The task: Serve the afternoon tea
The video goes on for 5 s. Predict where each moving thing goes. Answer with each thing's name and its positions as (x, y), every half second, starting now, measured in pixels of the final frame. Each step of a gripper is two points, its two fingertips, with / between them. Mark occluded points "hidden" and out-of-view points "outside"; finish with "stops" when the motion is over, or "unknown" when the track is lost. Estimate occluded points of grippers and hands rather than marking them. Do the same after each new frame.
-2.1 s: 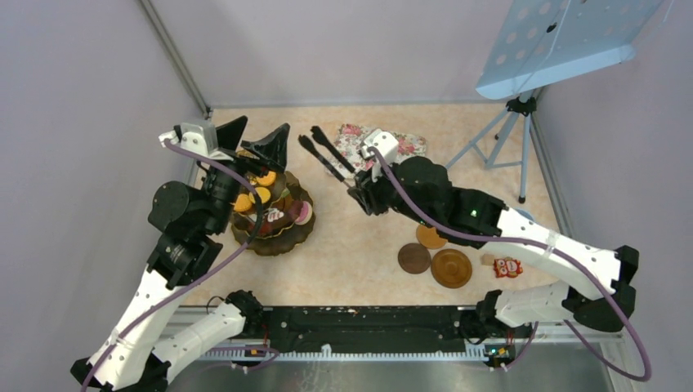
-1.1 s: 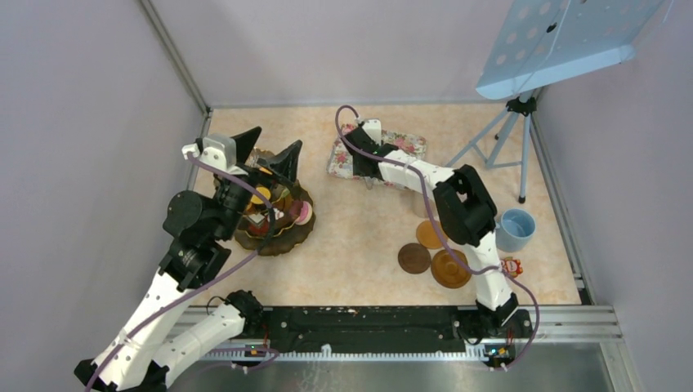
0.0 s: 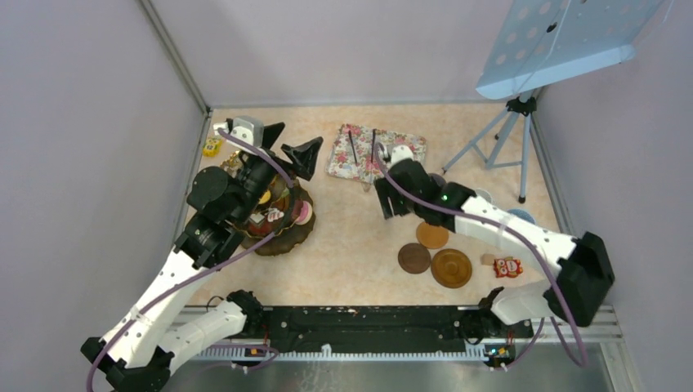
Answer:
dark brown coaster: (414, 258) (414, 258) (410, 257) (404, 254) (397, 250) (379, 236) (363, 221) (358, 218) stops
robot's left gripper: (283, 125)/(320, 138) (323, 133)/(353, 146) (321, 135)/(351, 148) (303, 129)/(336, 144) (293, 134)/(327, 150) (283, 135)/(318, 152) (284, 136)/(319, 152) (289, 137)/(324, 152) stops
robot's right gripper: (384, 204)/(405, 195) (404, 248)/(423, 246) (382, 251)/(398, 250) (378, 248)/(396, 246) (372, 247)/(390, 244) (345, 222)/(361, 217) (335, 208)/(352, 202) (369, 199)/(389, 192) (445, 195)/(472, 199) (439, 185)/(458, 191) (440, 190)/(446, 193)

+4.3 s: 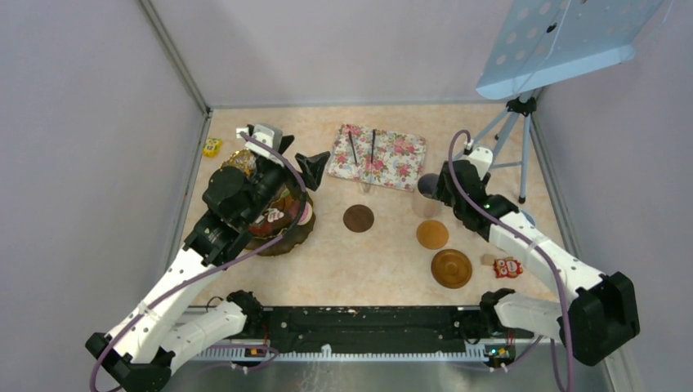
beige mug with purple interior: (430, 194) (430, 196) (430, 198) (394, 206) (368, 210) (359, 210) (356, 208) stops
robot's right gripper: (442, 186)/(463, 192) (437, 189)/(450, 194) (447, 194)/(448, 194) (414, 193)/(415, 192) (368, 194)/(370, 193) (366, 195)/(367, 195) (367, 193)/(369, 193) (362, 192)/(368, 190) (379, 183)/(401, 177) (406, 221)/(429, 218) (359, 180)/(374, 179)

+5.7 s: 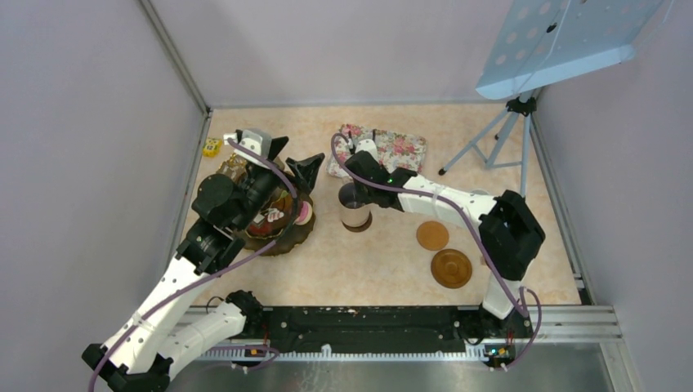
orange coaster: (432, 234) (432, 234) (432, 234) (432, 234) (432, 234) (432, 234) (414, 224) (404, 218) stops
robot's right gripper: (365, 192)/(366, 191) (368, 196)/(368, 196) (360, 197)/(367, 194) (372, 184)/(389, 179) (424, 228)/(442, 229) (417, 229)/(427, 230) (393, 213)/(403, 215) (382, 198)/(396, 198) (450, 201)/(474, 210) (466, 210)/(485, 218) (468, 213)/(470, 214)

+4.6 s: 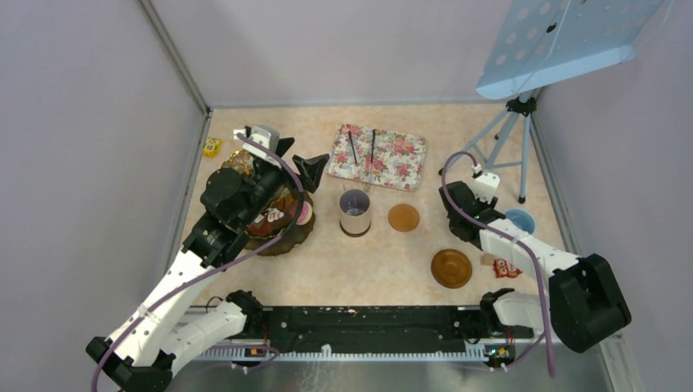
small terracotta cup with white interior: hidden hidden (420, 199) (403, 206) stops
brown wooden saucer: (452, 267) (452, 267) (452, 267) (452, 267) (452, 267) (452, 267) (452, 267) (445, 268) (408, 267) (392, 269) (392, 269)
robot's right gripper: (464, 209)/(479, 216) (464, 212)/(466, 212) (418, 212)/(420, 212) (403, 218)/(405, 218) (406, 222)/(408, 221) (411, 215)/(431, 213) (440, 242)/(463, 251) (423, 259)/(444, 266) (380, 264)/(401, 263) (366, 272)/(385, 265) (430, 217)/(456, 223)

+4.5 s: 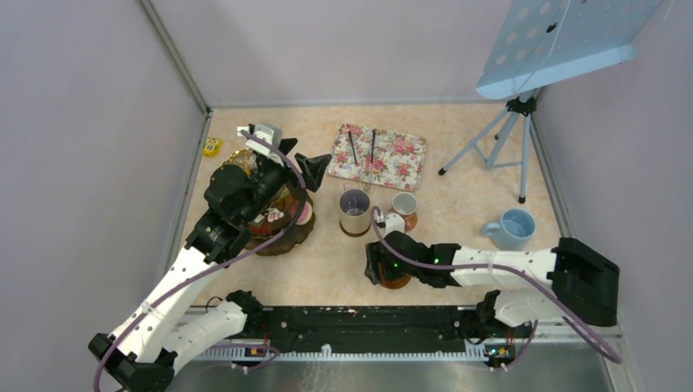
light blue mug: (513, 228) (511, 229) (510, 230) (506, 229) (489, 220) (420, 212) (377, 260) (387, 258) (390, 261) stops
robot's right gripper: (366, 271)/(385, 264) (432, 216)/(458, 223) (496, 203)/(517, 220) (498, 208)/(502, 211) (489, 201)/(489, 201) (419, 210)/(420, 210) (373, 270)/(373, 269) (380, 266)/(380, 265) (385, 271)/(385, 270) (385, 273)/(385, 272) (375, 266)/(388, 235)

